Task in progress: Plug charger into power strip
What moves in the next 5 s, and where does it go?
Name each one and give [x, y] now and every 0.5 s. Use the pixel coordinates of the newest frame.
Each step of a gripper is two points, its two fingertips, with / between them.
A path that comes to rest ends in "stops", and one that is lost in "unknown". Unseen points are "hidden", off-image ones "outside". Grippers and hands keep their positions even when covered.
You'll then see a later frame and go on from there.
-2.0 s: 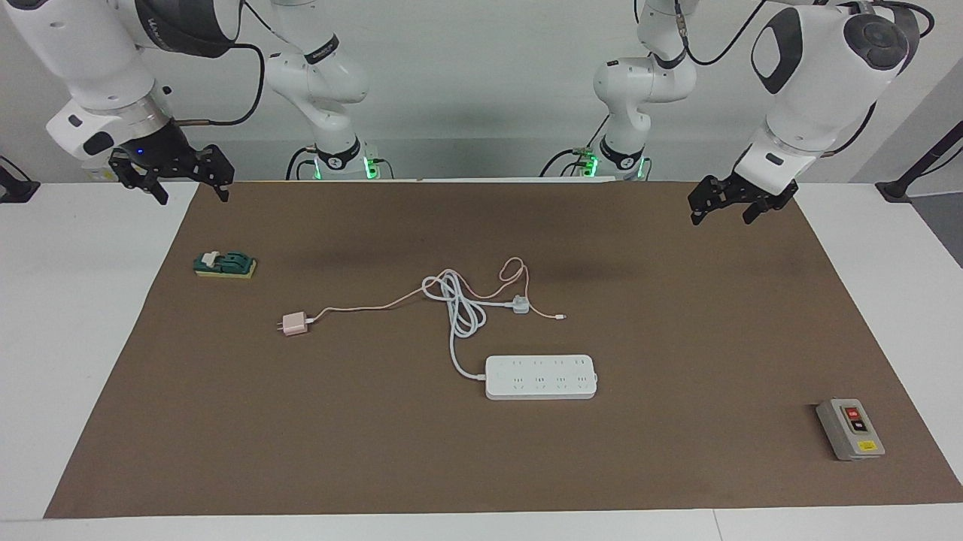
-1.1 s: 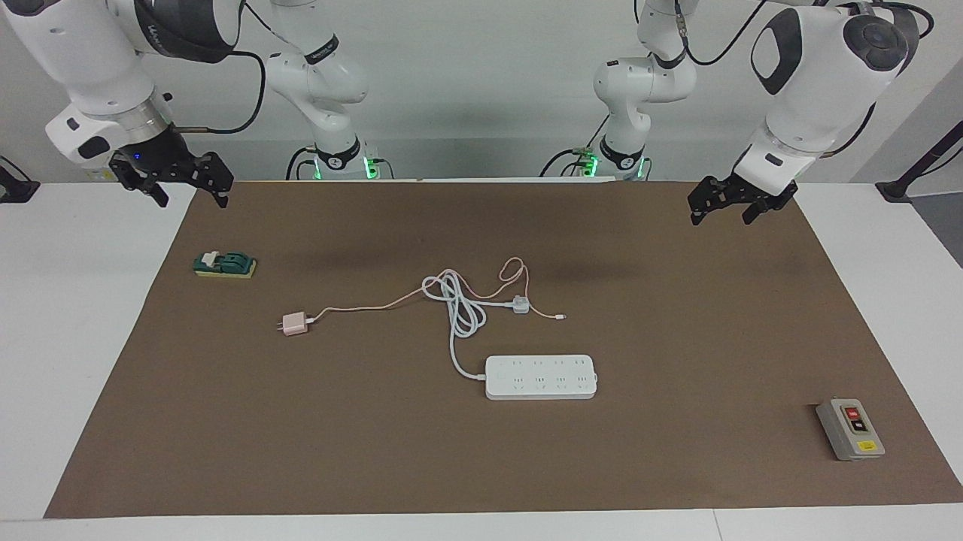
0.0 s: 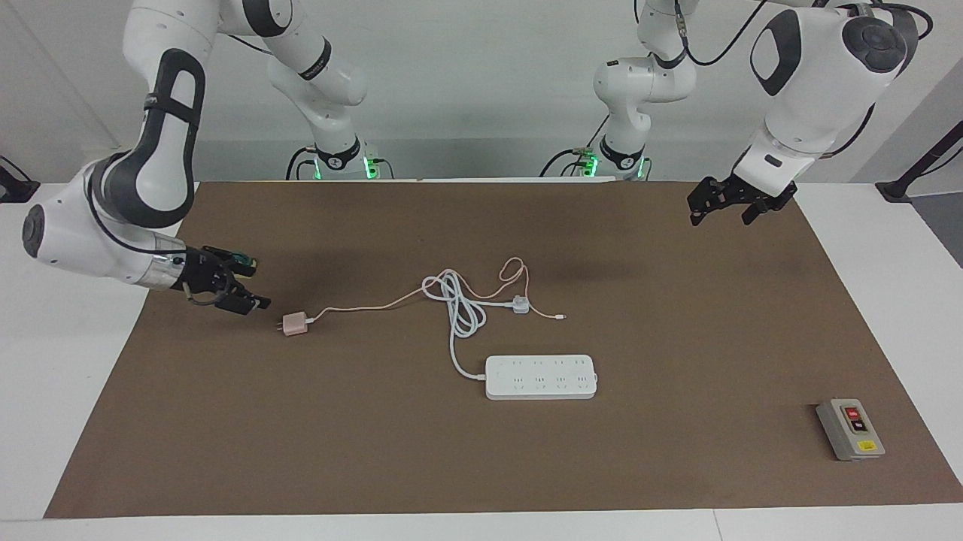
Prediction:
pink charger: [295, 323] [295, 323] [295, 323] [296, 323] [296, 323] [296, 323] [297, 323] [308, 322] [331, 320] [398, 317] [476, 323]
robot's left gripper: [697, 221]/[744, 219] [695, 221]/[742, 220] [696, 222]/[743, 221] [688, 227]/[737, 228] [674, 230]/[721, 235] [663, 232]/[707, 239] [643, 232]/[677, 243] [626, 236]/[648, 253] [624, 260]/[630, 277] [609, 278]/[606, 299] [578, 283]/[576, 312]
robot's right gripper: [253, 274]/[268, 303] [264, 286]/[271, 319] [276, 296]/[282, 329] [280, 301]/[284, 334] [276, 306]/[277, 339] [288, 309]/[289, 342] [296, 311]/[297, 343] [307, 319]/[309, 336] [337, 313]/[338, 333] [406, 309]/[406, 332] [483, 315]/[482, 339]

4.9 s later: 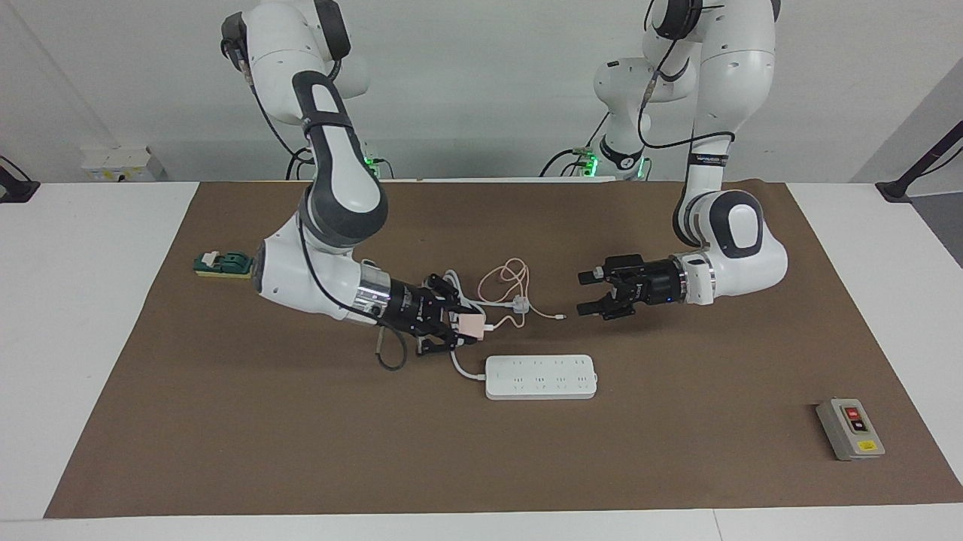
pink charger: [469, 325] [518, 314] [543, 311] [542, 310] [542, 310] [545, 310] [552, 311] [595, 314] [612, 314] [617, 324] [613, 342]
robot's left gripper: [582, 281]/[580, 310] [555, 309]/[554, 338] [538, 296]/[535, 326] [546, 290]/[538, 313] [547, 293]/[539, 312] [541, 300]/[539, 308] [548, 299]/[546, 307] [591, 301]/[595, 312] [611, 303]/[619, 316] [621, 322]/[629, 336] [621, 345]/[628, 359]
robot's right gripper: [475, 316]/[474, 339] [519, 307]/[520, 329] [542, 301]/[544, 322] [541, 302]/[543, 324] [541, 302]/[543, 324] [543, 300]/[545, 322] [539, 300]/[539, 337] [510, 307]/[506, 354] [412, 303]/[406, 351] [317, 270]/[331, 308] [243, 253]/[285, 272]

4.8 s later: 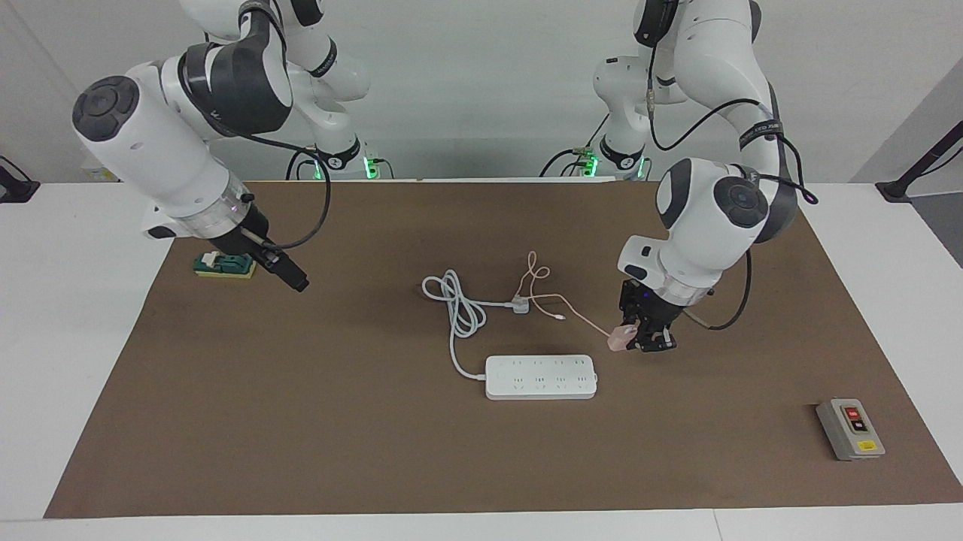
pink charger: [621, 337] [600, 352] [592, 353] [586, 353] [583, 353] stops
robot's left gripper: [625, 332]/[632, 346] [606, 351]/[611, 364] [596, 348]/[599, 361] [593, 350]/[596, 362] [589, 350]/[592, 363] stops
robot's right gripper: [270, 259]/[302, 286] [194, 230]/[248, 233] [196, 178]/[250, 175] [185, 186]/[240, 186] stops

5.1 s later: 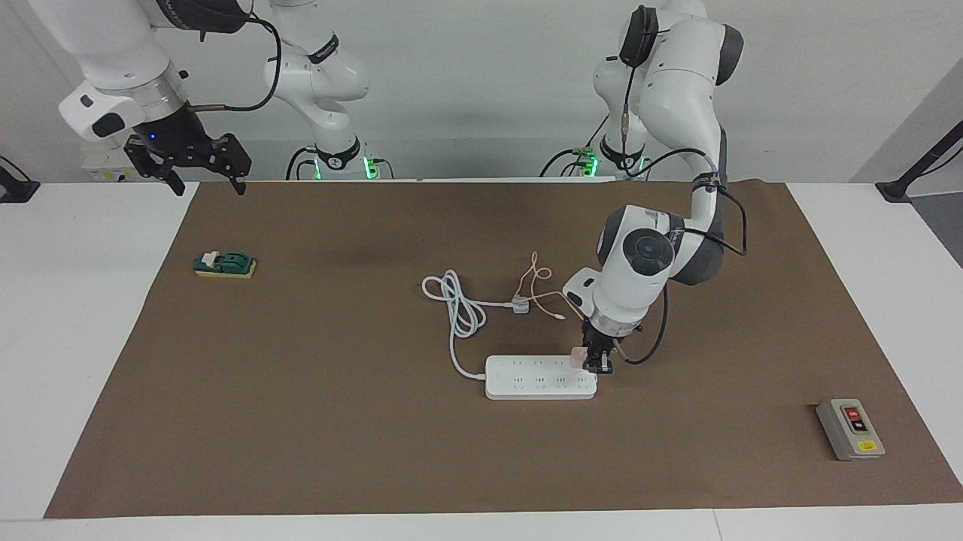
robot's left gripper: [586, 354]/[588, 367] [586, 354]/[589, 368] [586, 354]/[588, 368] [586, 354]/[588, 368] [581, 354]/[586, 379] [581, 346]/[591, 387] [598, 288]/[620, 329] [675, 213]/[720, 244] [707, 205]/[760, 221] [709, 203]/[763, 213] [711, 204]/[764, 207]

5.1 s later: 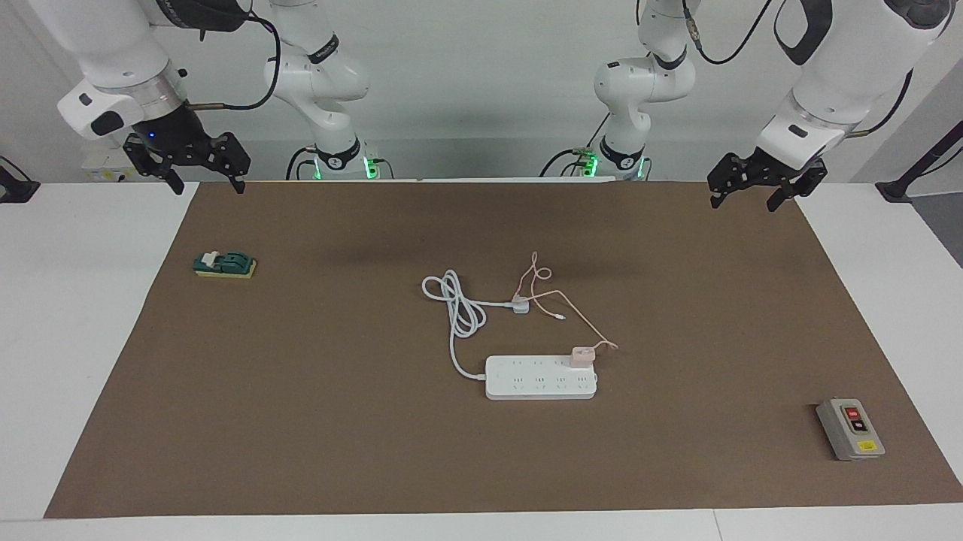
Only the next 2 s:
robot's left gripper: [717, 203]/[769, 206] [719, 217]/[769, 217] [712, 224]/[761, 222] stops

